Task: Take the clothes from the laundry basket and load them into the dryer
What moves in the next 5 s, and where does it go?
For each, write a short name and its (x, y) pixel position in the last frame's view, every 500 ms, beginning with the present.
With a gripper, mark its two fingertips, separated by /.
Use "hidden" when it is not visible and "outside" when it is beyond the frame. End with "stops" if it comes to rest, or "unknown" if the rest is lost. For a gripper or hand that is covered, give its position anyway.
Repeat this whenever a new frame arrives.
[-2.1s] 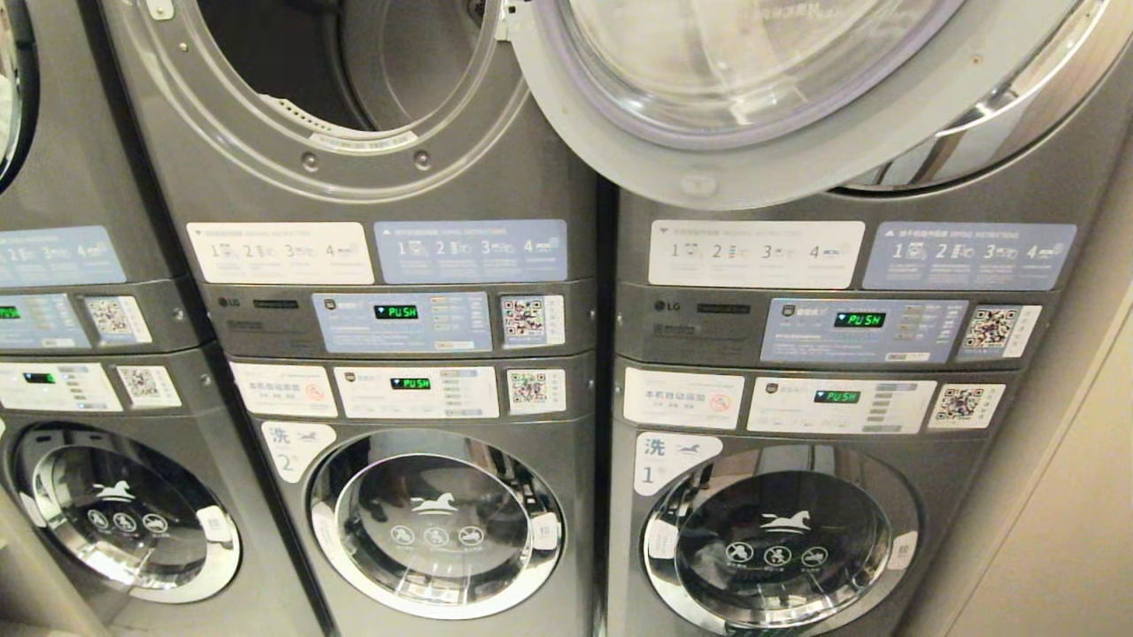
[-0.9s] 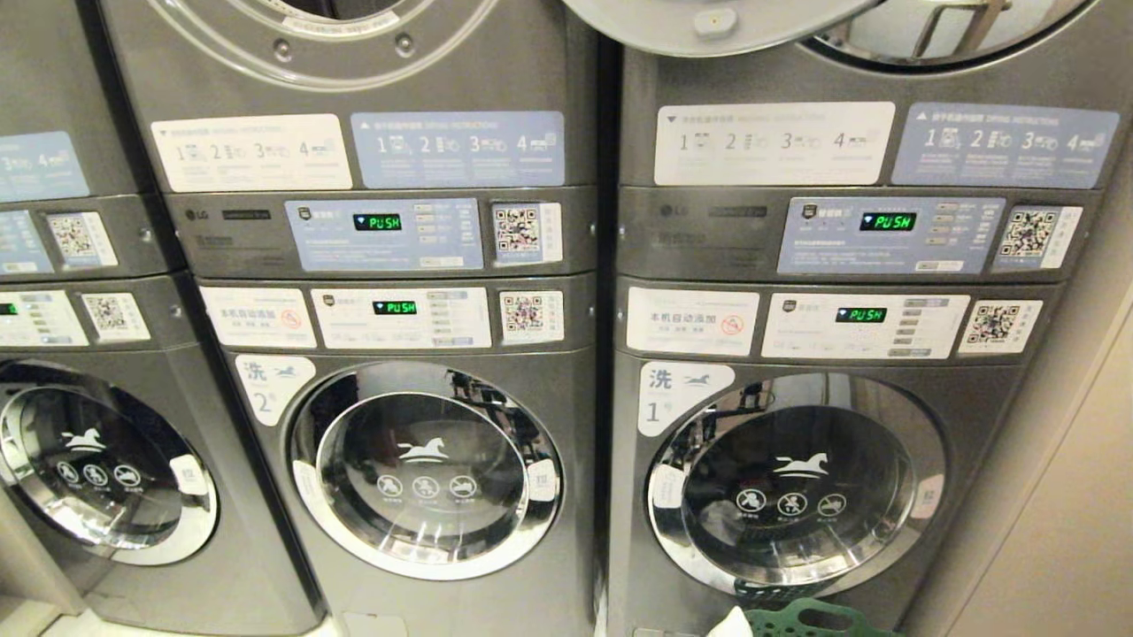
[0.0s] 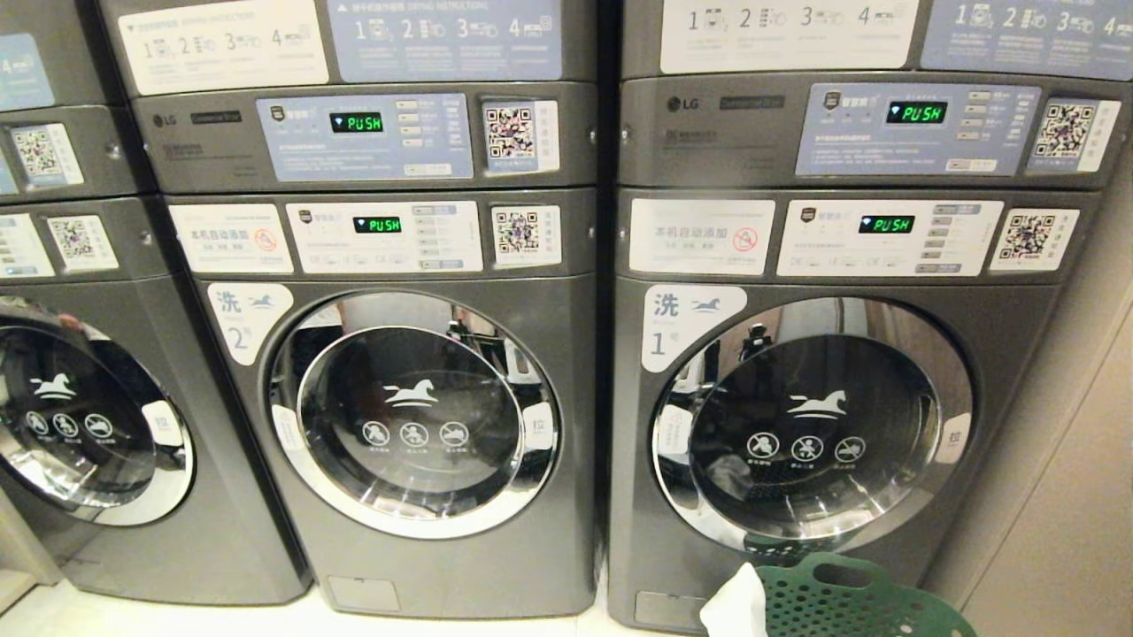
white garment: (735, 614) (740, 607) (740, 607) (747, 599) (756, 589) (764, 579) (771, 572) stops

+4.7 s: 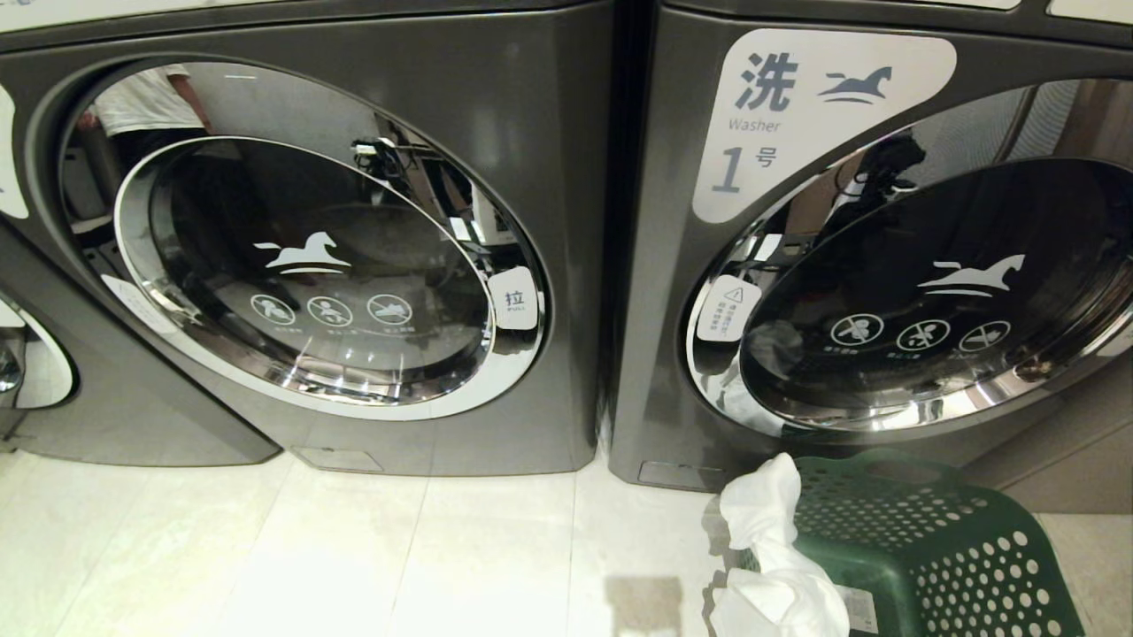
right gripper: outside outside (862, 568)/(869, 563) (832, 529)/(839, 518) (803, 495)/(806, 478) (795, 485)/(797, 467) (793, 484)/(794, 465) (787, 483)/(791, 464) (781, 487)/(785, 470) (775, 490)/(779, 473) (770, 492)/(773, 471)

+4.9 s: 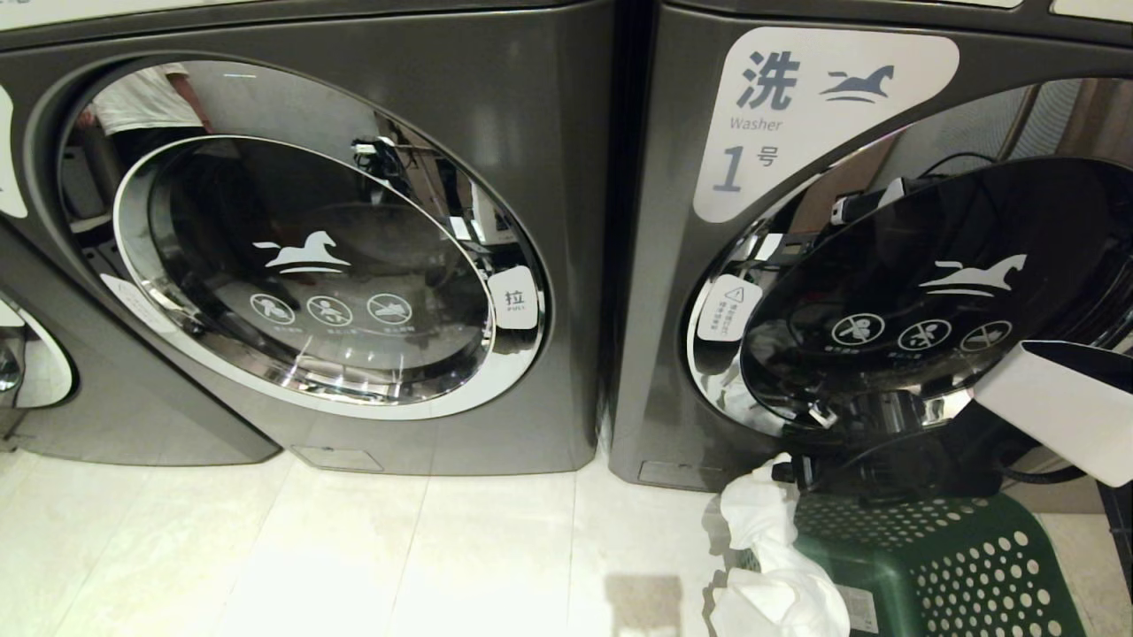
right gripper: (770, 490)/(774, 469) (769, 496)/(772, 477) (774, 508)/(783, 494) (777, 514)/(789, 503) (774, 508)/(787, 498) (769, 505)/(782, 492) (768, 512)/(782, 500) (769, 521)/(781, 513) (771, 524)/(777, 518) (782, 527)/(787, 520) (796, 526)/(802, 519)

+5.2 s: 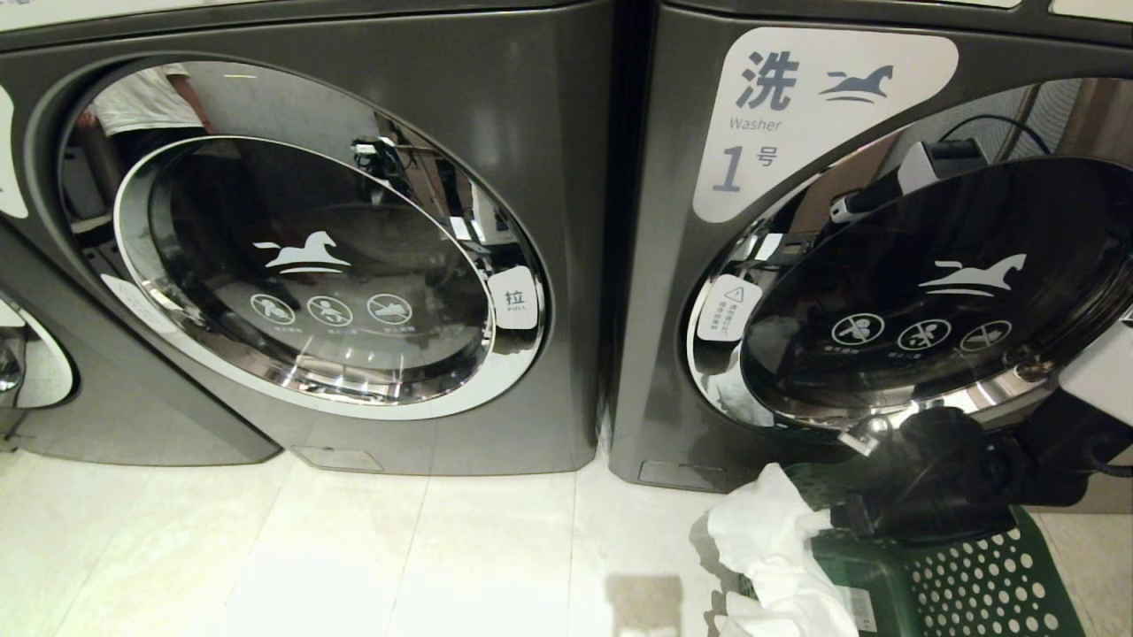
white garment: (779, 566) (823, 566) (885, 574) (916, 589) (928, 603) (929, 607) stops
right gripper: (802, 526)/(807, 518) (892, 531)/(894, 523) (1054, 577)/(1056, 566) outside outside outside outside outside outside outside outside

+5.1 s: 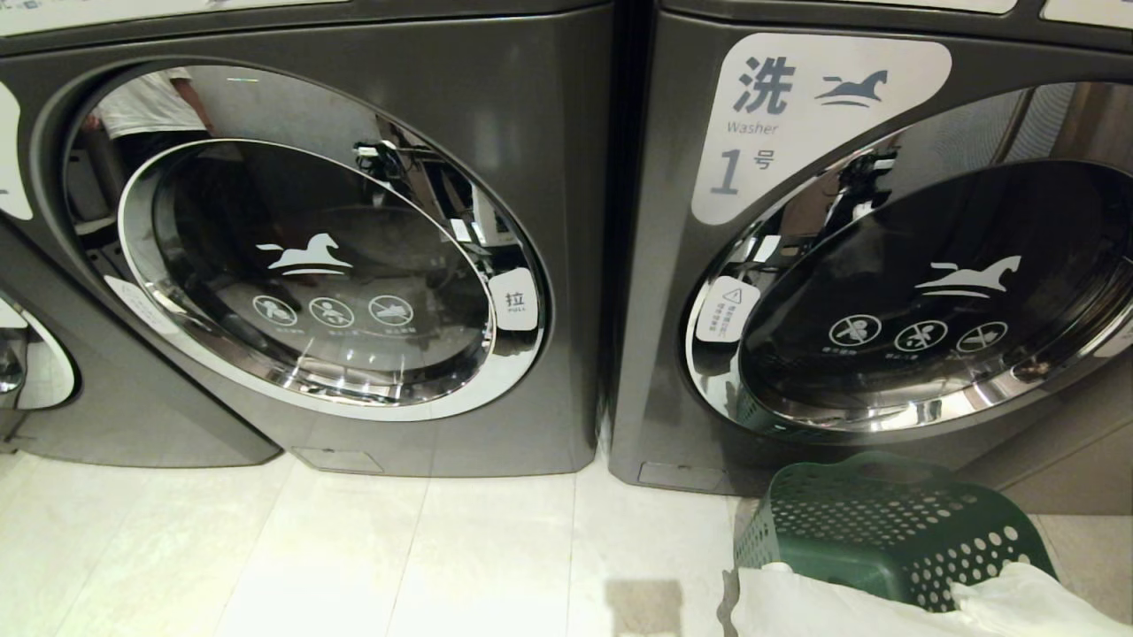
white garment: (926, 612) (929, 616) (940, 623) (960, 628) (1023, 630) (1023, 630) (1023, 630) (1025, 630) (1029, 630) (1042, 631) (1046, 628)

